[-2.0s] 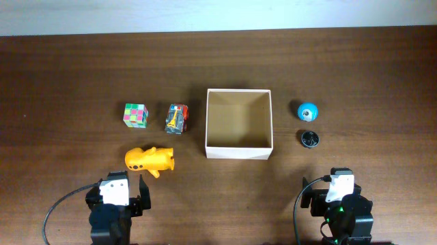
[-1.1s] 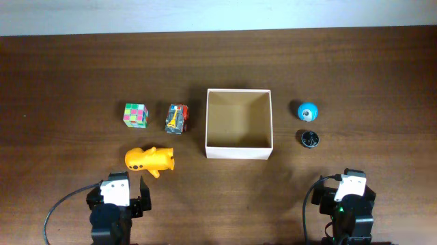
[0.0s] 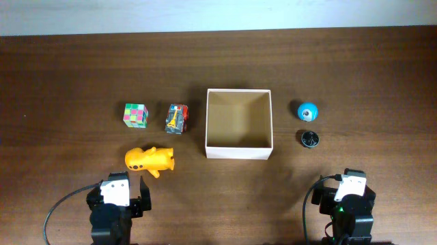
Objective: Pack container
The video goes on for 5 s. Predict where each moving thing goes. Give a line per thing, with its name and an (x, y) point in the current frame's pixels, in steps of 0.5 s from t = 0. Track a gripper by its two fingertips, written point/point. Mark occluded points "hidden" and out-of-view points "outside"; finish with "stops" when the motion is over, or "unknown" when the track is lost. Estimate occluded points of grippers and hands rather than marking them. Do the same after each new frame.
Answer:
red and grey toy truck: (177, 118) (177, 118) (177, 118) (177, 118) (177, 118) (177, 118) (177, 118) (177, 119) (184, 104) (209, 89) (245, 112)
robot's left gripper: (104, 183)/(140, 179) (105, 182)/(141, 179) (126, 166)/(161, 170) (117, 137)/(155, 141) (151, 83)/(185, 90) (157, 113)/(189, 115) (162, 121)/(191, 122) (167, 119)/(187, 119) (167, 103)/(182, 103) (223, 83)/(240, 85) (246, 115)/(261, 116)
robot's right gripper: (322, 178)/(357, 183) (321, 177)/(357, 182) (287, 176)/(317, 167) (290, 166)/(319, 158) (295, 130)/(327, 131) (291, 138)/(322, 146) (291, 141)/(323, 149) (291, 141)/(323, 149) (292, 144)/(323, 152) (311, 138)/(341, 154) (333, 140)/(360, 162)

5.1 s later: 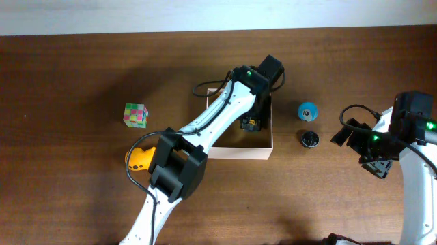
multicoloured puzzle cube: (136, 116) (136, 116) (136, 116) (136, 116) (136, 116) (136, 116) (136, 113) (139, 99) (141, 85) (192, 89) (226, 106)
robot's left gripper: (246, 115)/(261, 116) (240, 121)/(265, 121) (203, 74)/(239, 80) (117, 91)/(145, 86) (95, 90)/(133, 86) (117, 111)/(148, 111) (122, 119)/(151, 120) (126, 117)/(148, 118) (125, 101)/(142, 102) (186, 80)/(207, 83) (223, 112)/(242, 113)

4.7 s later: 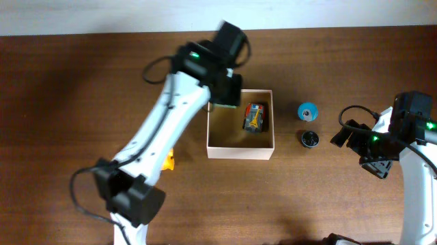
multicoloured puzzle cube: (225, 95) (226, 114) (221, 115) (217, 115) (217, 115) (217, 115) (217, 115) (217, 115) hidden (217, 115) (217, 115)
yellow rubber animal toy: (150, 161) (150, 161) (150, 161) (150, 161) (150, 161) (150, 161) (159, 136) (183, 116) (228, 126) (239, 136) (241, 137)
robot's left gripper: (214, 95)/(234, 97) (217, 114)/(235, 115) (211, 112)/(233, 115) (196, 93)/(229, 99) (140, 125)/(177, 129) (147, 162)/(177, 160) (159, 165)/(159, 165) (192, 106)/(194, 106) (235, 125)/(236, 125) (232, 125)/(249, 124) (196, 98)/(222, 100)

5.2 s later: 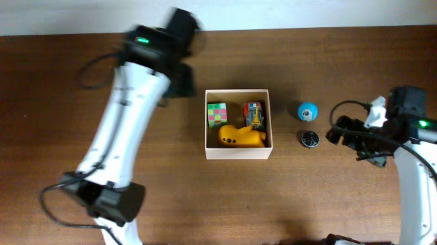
blue ball with an eye: (308, 112) (308, 112) (308, 112) (306, 112) hidden hidden hidden hidden hidden (236, 116) (236, 116)
robot's left gripper: (151, 94)/(182, 91) (92, 91)/(134, 77) stops
robot's right gripper: (327, 135)/(358, 151) (303, 119)/(333, 124) (300, 112)/(327, 115) (292, 112)/(314, 114) (298, 114)/(314, 115) (254, 94)/(272, 90) (227, 118)/(251, 110) (277, 92)/(309, 91) (305, 122)/(332, 130) (299, 133)/(323, 140) (297, 136)/(319, 142)

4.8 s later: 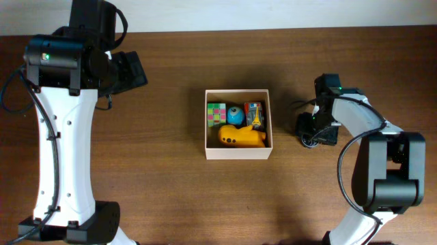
small black round disc: (310, 139) (310, 139) (309, 140) hidden hidden (212, 103) stops
robot's right gripper: (298, 136)/(319, 142) (299, 136)/(317, 142) (302, 139)/(314, 142) (304, 106)/(319, 110) (240, 94)/(259, 91) (232, 103)/(257, 98) (259, 95)/(300, 86) (391, 154)/outside (325, 171)/(369, 166) (299, 181)/(333, 175) (294, 184)/(326, 178)

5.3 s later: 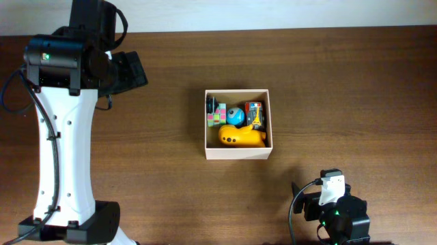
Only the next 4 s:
robot's left gripper: (93, 91)/(135, 77) (93, 91)/(135, 77) (80, 70)/(123, 56) (68, 142)/(107, 123) (86, 188)/(120, 169) (94, 194)/(126, 177) stops

